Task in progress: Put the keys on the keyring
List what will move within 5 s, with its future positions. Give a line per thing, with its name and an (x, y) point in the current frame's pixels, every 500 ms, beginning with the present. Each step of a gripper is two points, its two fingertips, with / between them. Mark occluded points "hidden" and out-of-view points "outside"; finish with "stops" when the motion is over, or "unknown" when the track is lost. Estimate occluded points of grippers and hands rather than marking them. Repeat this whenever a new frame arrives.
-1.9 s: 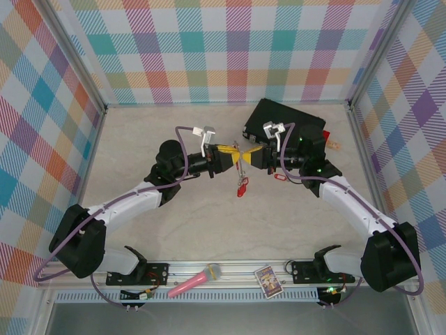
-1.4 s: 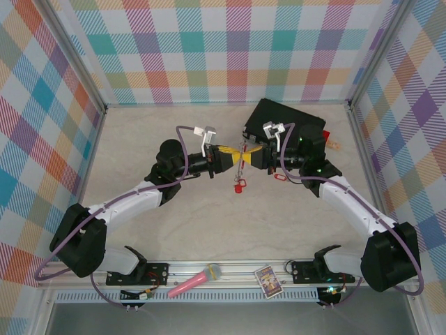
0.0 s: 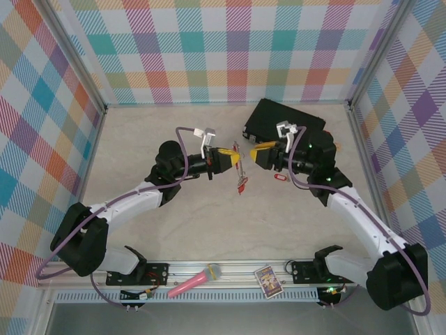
metal keyring holder with red grip: (238, 160) (238, 163) (237, 167) stops
key with red tag: (241, 188) (238, 193) (234, 194) (234, 192) (235, 193) (236, 196) (238, 193) (237, 193) (235, 192) (237, 197) (236, 193)
key with red tag: (244, 181) (242, 186) (238, 188) stops
robot's left gripper: (239, 156)/(239, 156) (237, 158)/(237, 158) (236, 162)/(236, 163) (235, 166)/(235, 166) stops
robot's right gripper: (251, 151)/(256, 148) (264, 150)/(283, 152) (275, 167)/(286, 170) (283, 167)/(292, 171) (281, 168)/(290, 173) (275, 177)/(283, 181) (270, 179)/(281, 182) (276, 185)/(288, 185) (280, 186)/(288, 185) (279, 183)/(287, 182) (271, 178)/(281, 179)

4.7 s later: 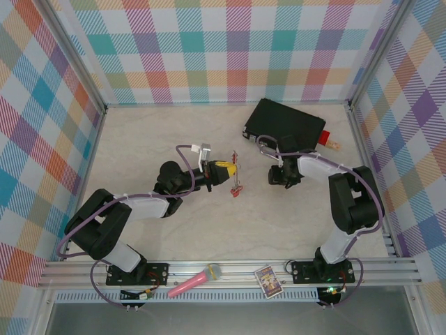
metal keyring holder with red grip: (236, 168) (236, 169) (236, 168) (236, 167) (236, 167) (236, 169) (235, 171) (234, 175) (233, 179) stops
key with red tag: hidden hidden hidden hidden (277, 183) (268, 191) (258, 198) hidden hidden hidden hidden
key with red tag: (235, 192) (237, 194) (237, 194) (236, 192) (234, 193) (233, 197) (232, 201) (236, 202) (240, 202) stops
key with red tag: (239, 188) (240, 189) (241, 189) (239, 187) (238, 189) (237, 191) (236, 194) (239, 197) (243, 200) stops
robot's left gripper: (235, 166)/(235, 166) (235, 166)/(235, 166) (234, 165)/(234, 165) (233, 165)/(233, 165) (233, 165)/(233, 165) (233, 165)/(233, 165) (233, 166)/(233, 166) (231, 172)/(231, 172) (226, 171)/(226, 171) stops
robot's right gripper: (273, 181)/(284, 181) (269, 181)/(279, 182) (261, 188)/(272, 190) (268, 179)/(280, 182) (269, 180)/(280, 184) (256, 192)/(267, 196) (255, 190)/(267, 191) (260, 206)/(268, 200) (259, 208)/(266, 202) (260, 209)/(265, 204) (260, 205)/(262, 204)

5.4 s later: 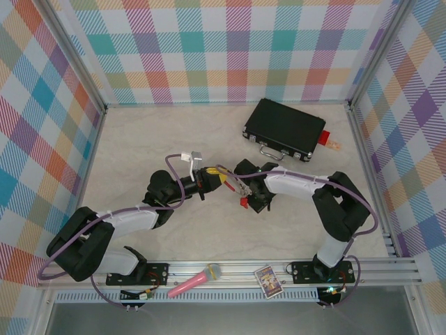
metal keyring holder with red grip: (232, 181) (226, 174) (227, 177) (228, 176) (228, 175) (229, 174) (230, 172) (225, 168) (220, 169) stops
key with red tag: hidden hidden (258, 182) (248, 178) (244, 175) (243, 173) (241, 171) (248, 178) (256, 196) (256, 204) (254, 206)
key with red tag: (244, 202) (220, 197) (229, 204) (229, 203) (229, 202) (227, 201) (226, 200) (222, 198) (223, 198) (222, 200) (218, 201)
key with red tag: (245, 200) (224, 195) (228, 200) (230, 199) (231, 198) (229, 197) (228, 196) (225, 194) (224, 194) (224, 195) (219, 197)
robot's left gripper: (226, 172)/(226, 172) (226, 171)/(226, 171) (227, 171)/(227, 171) (228, 172)/(228, 172) (228, 168)/(228, 168) (227, 168)/(227, 168) (227, 168)/(227, 168) (224, 164)/(224, 164) (218, 166)/(218, 166) (214, 166)/(214, 166) (214, 165)/(214, 166)
robot's right gripper: (261, 203)/(261, 203) (263, 190)/(264, 190) (261, 178)/(261, 178) (252, 172)/(252, 172) (245, 173)/(245, 173) (245, 173)/(245, 173) (245, 168)/(245, 168) (250, 173)/(251, 173) (257, 192)/(257, 192) (258, 201)/(258, 201) (250, 192)/(250, 192)

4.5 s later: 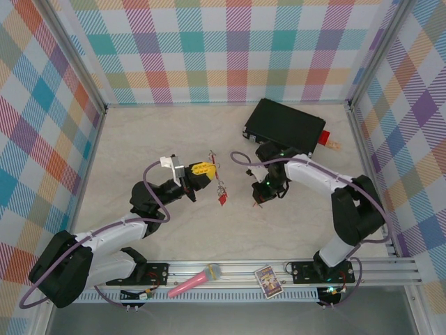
metal keyring holder with red grip: (216, 170) (217, 171) (217, 172) (218, 173) (218, 172) (218, 172) (212, 171) (207, 170) (199, 172) (198, 176) (199, 177)
key with red tag: (222, 200) (218, 201) (214, 203) (211, 204) (213, 203) (215, 201) (216, 198) (209, 198) (200, 199) (210, 200) (209, 202)
key with red tag: (224, 195) (219, 197) (214, 199) (210, 200) (212, 199) (214, 198) (220, 192) (212, 193) (201, 195) (210, 194) (210, 196)
robot's left gripper: (214, 166)/(214, 166) (214, 165)/(214, 166) (214, 165)/(214, 165) (214, 166)/(214, 166) (215, 166)/(215, 166) (215, 166)/(215, 166) (210, 164)/(210, 164) (209, 164)/(209, 164) (194, 169)/(194, 169) stops
robot's right gripper: (258, 201)/(258, 201) (249, 192)/(249, 192) (246, 191)/(246, 191) (253, 205)/(253, 205) (250, 202)/(255, 200) (247, 204)/(255, 201) (251, 207)/(257, 203) (250, 208)/(257, 204) (251, 202)/(257, 199) (249, 207)/(255, 203) (250, 209)/(256, 205)

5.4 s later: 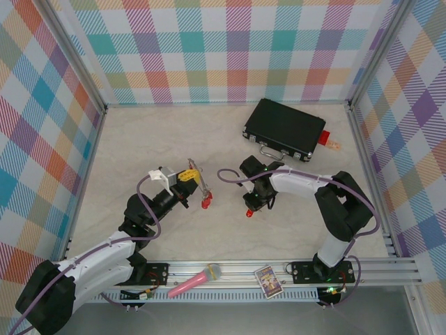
metal keyring holder with red grip: (199, 177) (200, 177) (208, 175) (222, 171) (232, 171) (234, 173) stops
key with red tag: (252, 211) (251, 210) (251, 202) (252, 189) (250, 181) (244, 178) (241, 175) stops
key with red tag: (206, 203) (205, 203) (214, 201) (228, 198) (236, 197) stops
key with red tag: (208, 198) (206, 199) (215, 197) (229, 194) (237, 193) (234, 197) (233, 199) (234, 198) stops
robot's left gripper: (197, 171)/(197, 171) (197, 171)/(197, 171) (202, 174)/(202, 174) (220, 168)/(220, 168) (232, 166)/(232, 166) stops
robot's right gripper: (252, 207)/(255, 204) (253, 206)/(254, 206) (253, 195)/(253, 195) (257, 182)/(257, 182) (253, 179)/(253, 179) (244, 175)/(244, 175) (242, 172)/(242, 172) stops

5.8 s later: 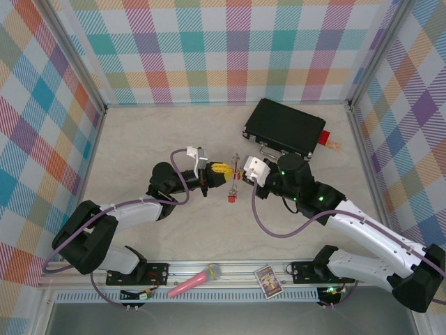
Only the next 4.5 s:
metal keyring holder with red grip: (235, 173) (234, 174) (235, 176) (235, 177) (236, 176) (237, 175) (238, 169) (242, 163) stops
key with red tag: (239, 174) (239, 176) (238, 176) (239, 178) (238, 180) (237, 181) (239, 173) (243, 167) stops
key with red tag: (231, 198) (233, 200) (233, 204) (233, 204) (233, 204) (235, 201) (239, 195) (240, 192) stops
key with red tag: (233, 195) (235, 197) (235, 200) (235, 201) (235, 200) (236, 198) (240, 192) (243, 188) stops
robot's left gripper: (233, 170)/(233, 170) (233, 171)/(233, 171) (233, 171)/(233, 171) (233, 170)/(233, 170) (234, 170)/(234, 170) (236, 170)/(236, 170) (238, 163)/(238, 163) (242, 158)/(242, 158) stops
robot's right gripper: (242, 172)/(242, 172) (241, 173)/(241, 173) (240, 174)/(241, 174) (242, 173)/(242, 173) (239, 177)/(240, 177) (240, 183)/(244, 174) (256, 169)/(263, 163) (250, 161)/(252, 158) (249, 156)/(250, 154) (249, 155)/(250, 153)

